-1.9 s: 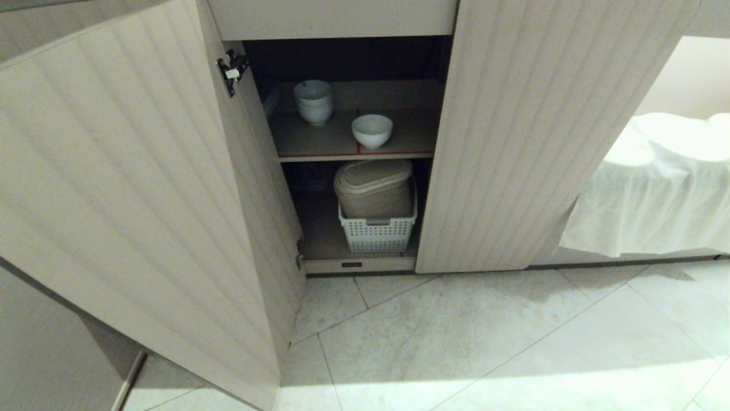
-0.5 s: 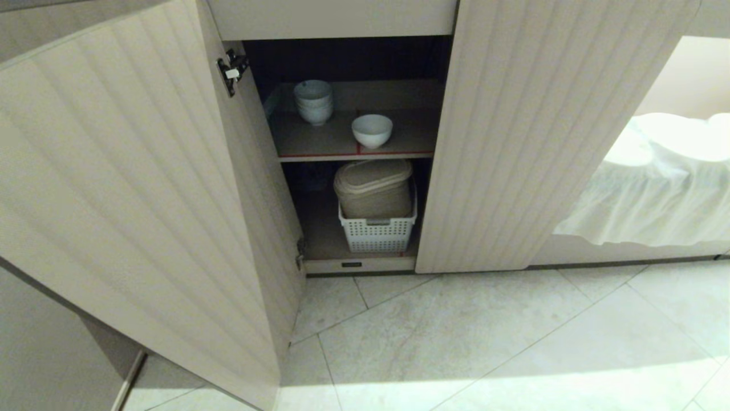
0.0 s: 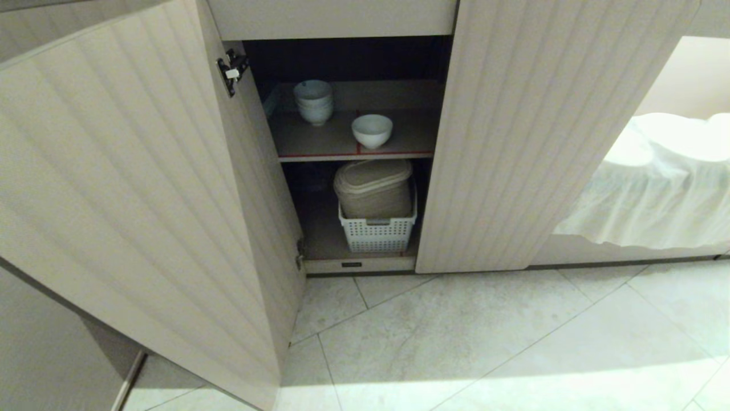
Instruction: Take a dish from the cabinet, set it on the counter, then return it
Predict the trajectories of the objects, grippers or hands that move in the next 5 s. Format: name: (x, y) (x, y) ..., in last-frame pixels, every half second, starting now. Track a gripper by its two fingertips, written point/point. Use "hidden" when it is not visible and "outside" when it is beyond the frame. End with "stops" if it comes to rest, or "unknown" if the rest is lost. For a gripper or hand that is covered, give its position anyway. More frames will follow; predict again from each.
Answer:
white bowl: (372, 130) (372, 130) (372, 130) (372, 130) (362, 130) (343, 130) (309, 130) (280, 131) stops

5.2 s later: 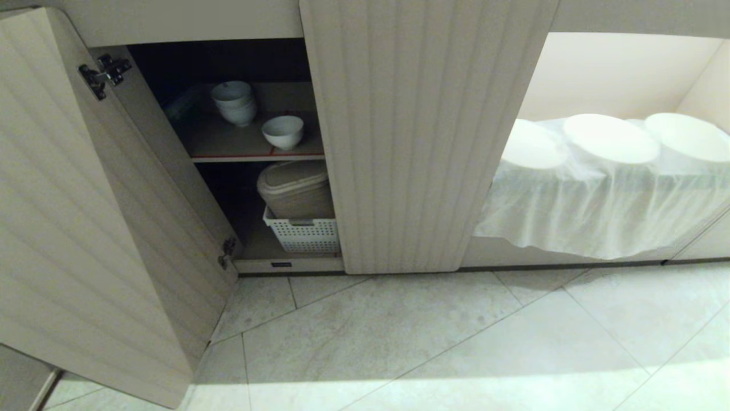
white bowl: (283, 131) (276, 148) (268, 165) (260, 182) (252, 199) stops
robot's left gripper: outside outside outside outside outside outside outside outside outside (92, 390)/(94, 389) (134, 337)/(135, 336)

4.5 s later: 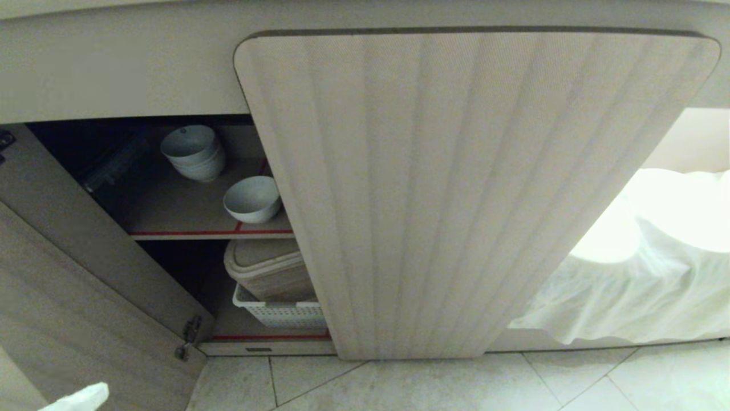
robot's left gripper: (94, 385)/(96, 385) (136, 336)/(138, 335) (165, 303)/(167, 302) (182, 277)/(184, 276) (190, 261)/(192, 260) (196, 249)/(198, 248) (198, 247)/(199, 246) (200, 231)/(201, 230) (191, 238)/(209, 221) (185, 243)/(217, 214) (187, 238)/(222, 206)

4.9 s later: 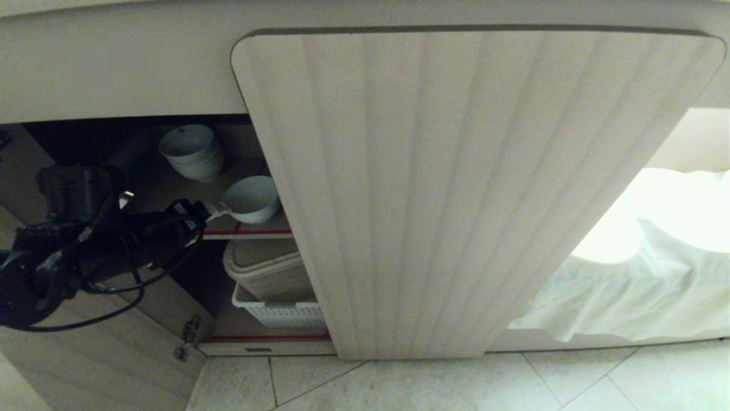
robot's left gripper: (187, 238)/(221, 206) (190, 241)/(226, 208) (189, 237)/(228, 206) (190, 229)/(230, 199) (195, 232)/(234, 203) (199, 230)/(237, 200) (203, 228)/(240, 198) (205, 226)/(241, 197) (206, 228)/(242, 199) (215, 217)/(231, 205) (223, 210)/(224, 209)

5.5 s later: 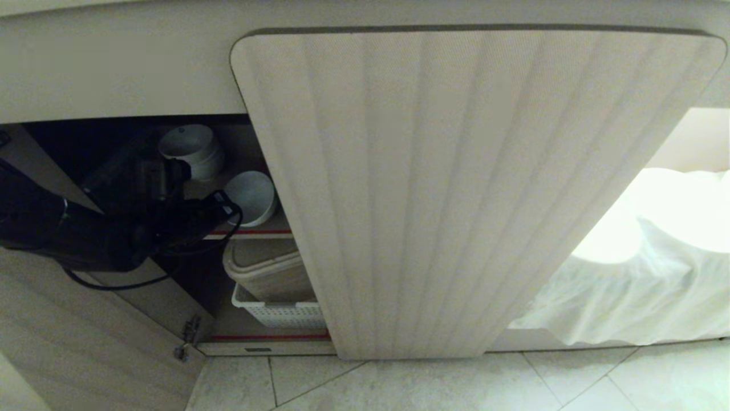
white bowl: (248, 199) (243, 199) (237, 202) (232, 209) (227, 216) (223, 226) (217, 241) (206, 267) (197, 316) (186, 378) (189, 405)
robot's left gripper: (221, 212)/(223, 210) (215, 217)/(217, 215) (211, 215)/(213, 214) (206, 227)/(208, 226) (199, 234)/(201, 233) (193, 237)/(195, 235) (186, 254)/(188, 252) (175, 278)/(178, 277) (168, 317)/(170, 315) (147, 389)/(150, 388) outside

